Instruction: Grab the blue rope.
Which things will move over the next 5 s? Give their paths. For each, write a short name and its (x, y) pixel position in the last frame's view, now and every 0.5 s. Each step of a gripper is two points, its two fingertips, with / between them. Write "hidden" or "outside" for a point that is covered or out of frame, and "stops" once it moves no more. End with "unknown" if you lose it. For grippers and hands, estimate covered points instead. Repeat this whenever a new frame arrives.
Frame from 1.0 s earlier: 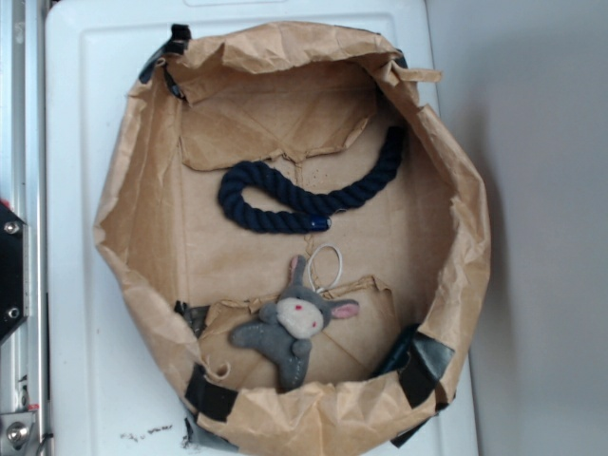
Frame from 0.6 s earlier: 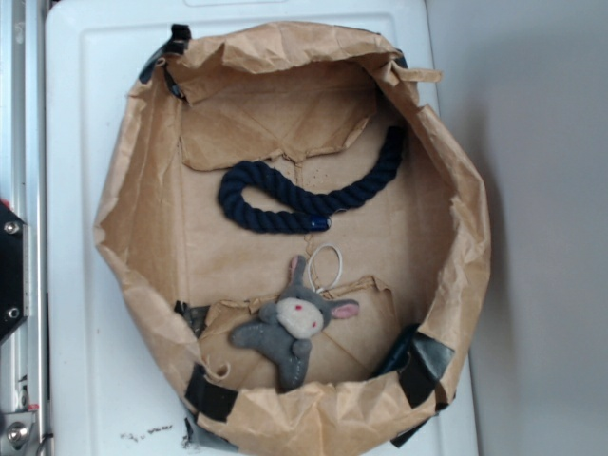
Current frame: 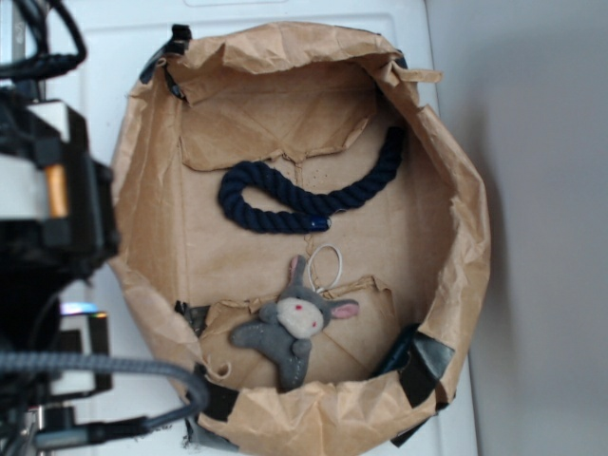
black robot gripper: (65, 128)/(93, 350) (144, 140)/(163, 346) (160, 141)/(175, 345) (248, 158)/(257, 338) (311, 159)/(311, 304) (338, 159)/(333, 282) (333, 147)/(326, 260) (330, 142)/(320, 250) (342, 156)/(328, 252) (355, 178)/(339, 246) (343, 201)/(337, 223)

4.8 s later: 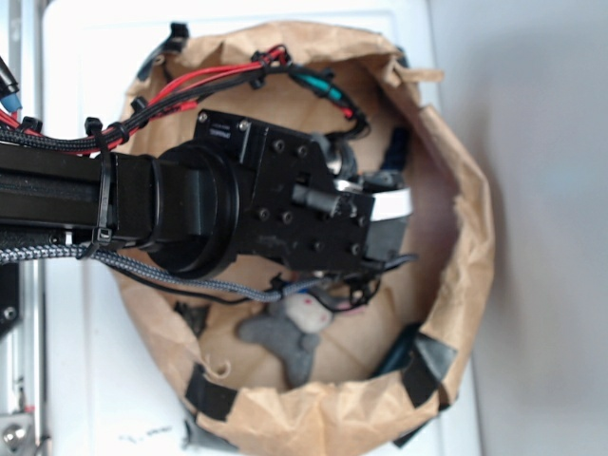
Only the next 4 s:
dark blue rope: (312, 194) (301, 199) (280, 198) (271, 198) (287, 203) (304, 204) (304, 206) (290, 206) (263, 201)
black robot gripper: (350, 199)/(343, 223) (333, 203)/(329, 223) (323, 186)/(321, 208) (318, 178)/(317, 200) (339, 170)/(335, 235) (362, 165)/(356, 254) (358, 184)/(353, 240) (344, 198)/(342, 221) (332, 180)/(331, 204)

